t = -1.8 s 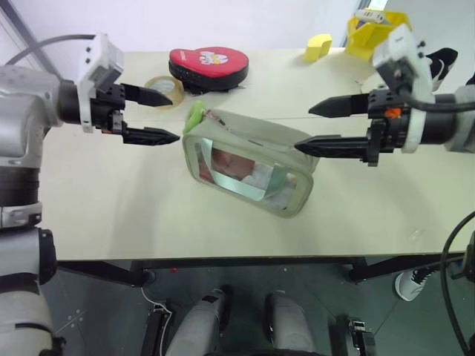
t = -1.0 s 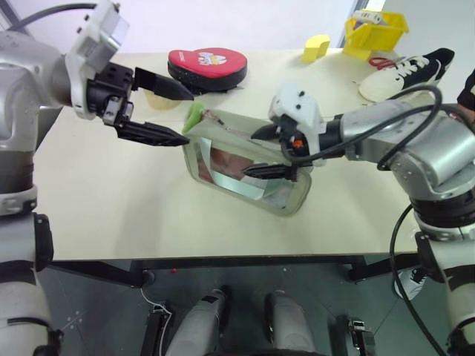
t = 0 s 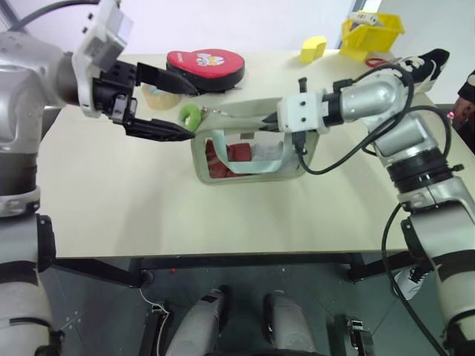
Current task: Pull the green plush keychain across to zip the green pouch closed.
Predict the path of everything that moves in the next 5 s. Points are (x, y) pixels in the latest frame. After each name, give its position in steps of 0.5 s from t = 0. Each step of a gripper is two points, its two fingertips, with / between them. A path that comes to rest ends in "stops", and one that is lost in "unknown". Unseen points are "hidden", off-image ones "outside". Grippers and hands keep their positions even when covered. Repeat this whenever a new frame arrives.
green zip pouch: (255, 140) (255, 143) (254, 145) (259, 131) (263, 123) (260, 133) stops
green plush keychain: (191, 117) (192, 119) (191, 118) (200, 100) (206, 91) (202, 106) (200, 109) (203, 108) stops
left gripper: (199, 93)/(196, 136) (197, 94)/(195, 136) (198, 92)/(197, 135) (199, 92)/(198, 135) (200, 92)/(199, 135) (201, 92)/(201, 136) (203, 93)/(202, 137) (184, 86)/(191, 122) (176, 81)/(193, 107) (182, 86)/(203, 106) (188, 97)/(203, 112)
right gripper: (262, 121)/(259, 129) (261, 119)/(259, 144) (253, 120)/(252, 147) (255, 108)/(252, 123) (257, 102)/(255, 113) (250, 118)/(252, 130) (254, 117)/(255, 132) (290, 103)/(284, 133) (311, 107)/(304, 130) (310, 119)/(305, 126) (308, 119)/(303, 127)

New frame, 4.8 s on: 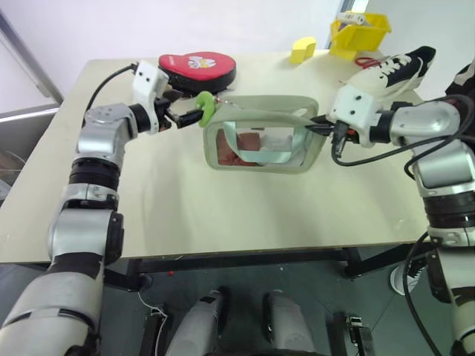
green plush keychain: (206, 108) (204, 106) (203, 106) (203, 107) (216, 107) (238, 105) (255, 102) (252, 102) stops
left gripper: (184, 93)/(205, 113) (194, 104)/(199, 110) (191, 88)/(199, 94) (188, 101)/(204, 110) (202, 101)/(216, 112) (221, 91)/(235, 107) (232, 81)/(249, 106) (221, 101)/(230, 114) (212, 116)/(215, 120) stops
right gripper: (310, 119)/(304, 127) (306, 119)/(301, 127) (305, 119)/(300, 126) (306, 124)/(301, 131) (306, 127)/(301, 134) (306, 126)/(301, 133) (307, 125)/(301, 132) (303, 125)/(298, 132) (300, 125)/(295, 133) (281, 109)/(274, 131) (242, 87)/(235, 124)

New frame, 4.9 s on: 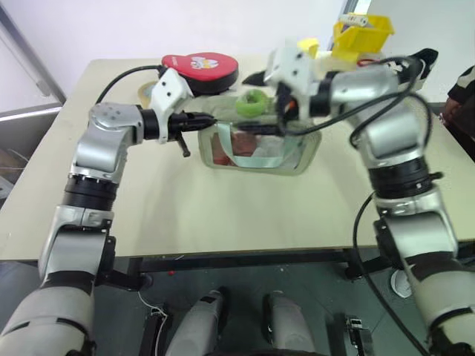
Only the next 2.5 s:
green plush keychain: (252, 104) (252, 106) (327, 83) (337, 157) (324, 165) (326, 168)
left gripper: (215, 117)/(217, 121) (215, 117)/(217, 121) (218, 118)/(220, 122) (219, 119)/(221, 124) (213, 119)/(219, 128) (186, 105)/(205, 131)
right gripper: (242, 82)/(234, 126) (244, 108)/(240, 116) (324, 77)/(318, 86) (331, 151)/(328, 158) (325, 149)/(318, 160) (350, 113)/(327, 146)

